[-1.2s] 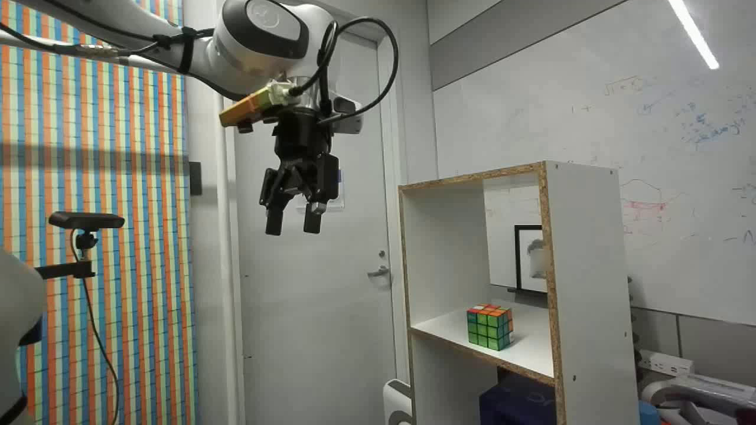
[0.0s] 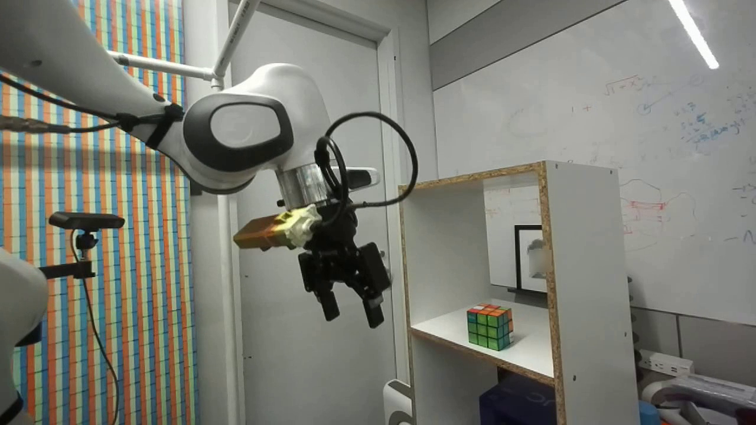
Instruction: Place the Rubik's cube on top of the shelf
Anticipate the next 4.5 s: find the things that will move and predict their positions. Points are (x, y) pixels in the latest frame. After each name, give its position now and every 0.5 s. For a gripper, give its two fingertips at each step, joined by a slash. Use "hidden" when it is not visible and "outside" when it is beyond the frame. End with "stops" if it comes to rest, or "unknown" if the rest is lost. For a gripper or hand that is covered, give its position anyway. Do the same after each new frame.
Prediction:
Rubik's cube: (489, 327) (489, 327) (489, 327) (495, 329) (503, 331) (480, 332) (425, 310) (401, 203) (437, 166) (477, 151)
gripper: (377, 322)/(336, 317) (432, 357)/(383, 345) (483, 331)/(437, 324) (518, 323)/(473, 317) (524, 336)/(492, 330) (506, 341)/(475, 334) (446, 322)/(418, 316) (409, 215)/(388, 215) (439, 128)/(422, 132) (500, 161)/(480, 163)

